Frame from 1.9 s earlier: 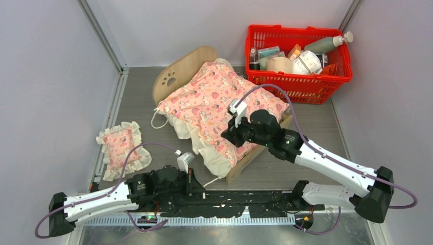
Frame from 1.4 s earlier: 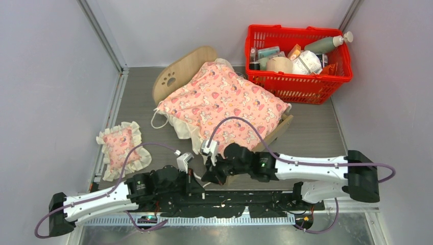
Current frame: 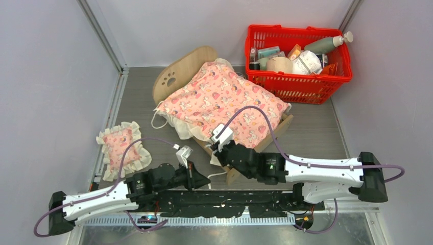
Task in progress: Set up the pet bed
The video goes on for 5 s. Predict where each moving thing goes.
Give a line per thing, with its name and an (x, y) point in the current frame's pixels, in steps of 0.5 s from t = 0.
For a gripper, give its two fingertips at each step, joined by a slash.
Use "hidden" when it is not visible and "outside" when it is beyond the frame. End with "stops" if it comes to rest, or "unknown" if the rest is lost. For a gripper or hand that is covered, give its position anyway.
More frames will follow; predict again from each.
robot's left gripper: (210, 180)/(210, 181) (207, 185)/(207, 185) (204, 184)/(204, 184) (199, 169)/(199, 169) (200, 164)/(201, 164) (199, 161)/(199, 161) (198, 157)/(198, 157) stops
robot's right gripper: (212, 145)/(213, 145) (196, 160)/(197, 160) (196, 167)/(206, 159) (210, 187)/(211, 172) (212, 193)/(204, 183) (221, 186)/(215, 178) (224, 181)/(218, 174) (220, 179)/(220, 178) (210, 182)/(209, 180) (220, 178)/(217, 171) (222, 177)/(221, 174)

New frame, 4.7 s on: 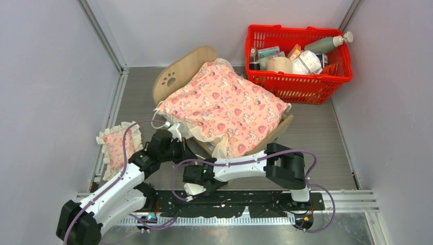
robot's left gripper: (196, 157)/(196, 157) (196, 157)/(196, 157) (195, 156)/(196, 156) (196, 154)/(196, 154) (195, 152)/(196, 152) (197, 147)/(197, 147) (198, 147)/(199, 147) (200, 145)/(201, 145) (200, 146)/(200, 146) (197, 150)/(197, 150) (198, 159)/(198, 159)
robot's right gripper: (223, 179)/(219, 171) (221, 176)/(221, 176) (216, 177)/(214, 173) (219, 176)/(214, 168) (219, 174)/(218, 173) (213, 174)/(211, 168) (217, 175)/(212, 167) (216, 169)/(208, 164) (216, 158)/(215, 157) (210, 169)/(209, 169) (214, 169)/(214, 168)

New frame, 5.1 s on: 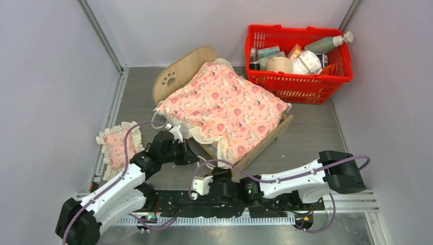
robot's left gripper: (198, 159)/(198, 159) (210, 168)/(210, 168) (196, 169)/(197, 169) (196, 167)/(202, 169) (215, 163)/(219, 167) (221, 167)/(224, 173) (225, 172)/(227, 177) (225, 171)/(225, 171) (222, 173)/(222, 173) stops
robot's right gripper: (215, 168)/(215, 168) (232, 167)/(232, 166) (207, 186)/(207, 185) (217, 185)/(217, 185) (225, 183)/(225, 182) (227, 183)/(228, 182) (228, 183)/(228, 182) (227, 182)/(228, 181) (224, 175)/(224, 175) (225, 174)/(225, 174) (225, 172)/(226, 172)

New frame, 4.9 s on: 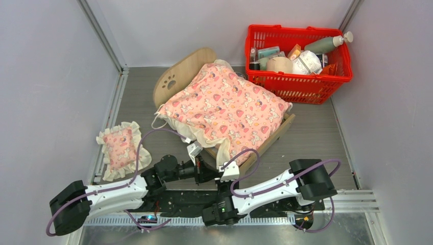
robot's left gripper: (221, 174)/(221, 174) (219, 173)/(220, 175) (207, 162)/(211, 163) (213, 164)/(217, 166) (213, 166)/(217, 165) (212, 165)/(215, 161) (212, 168)/(215, 164) (215, 166)/(217, 161) (214, 167)/(216, 163) (215, 166)/(217, 164) (216, 167)/(218, 167)

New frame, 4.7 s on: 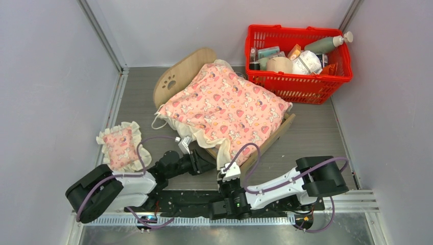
robot's left gripper: (212, 165)/(215, 165) (219, 168)/(221, 169) (220, 166)/(222, 168) (223, 166)/(223, 166) (220, 164)/(220, 164) (212, 162)/(212, 162) (207, 161)/(208, 162) (192, 151)/(197, 153) (184, 153)/(191, 154) stops
robot's right gripper: (224, 170)/(225, 170) (225, 170)/(225, 170) (225, 170)/(225, 170) (225, 170)/(225, 170) (221, 173)/(226, 172) (223, 175)/(229, 173) (220, 171)/(225, 168) (213, 181)/(217, 180) (220, 178)/(224, 177) (223, 174)/(228, 173) (222, 173)/(227, 173)

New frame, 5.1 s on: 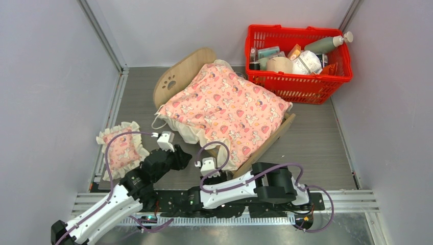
robot's left gripper: (185, 155)/(191, 155) (186, 155)/(191, 155) (186, 155)/(191, 156) (188, 153)/(194, 153) (200, 157)/(205, 158) (207, 158)/(211, 159) (210, 161)/(212, 162) (216, 162)/(218, 163) (216, 159)/(218, 160) (221, 163)/(223, 164) (221, 164)/(223, 164)
robot's right gripper: (221, 173)/(226, 173) (225, 172)/(230, 172) (228, 170)/(228, 170) (225, 171)/(225, 171) (228, 167)/(228, 167) (227, 166)/(227, 166) stops

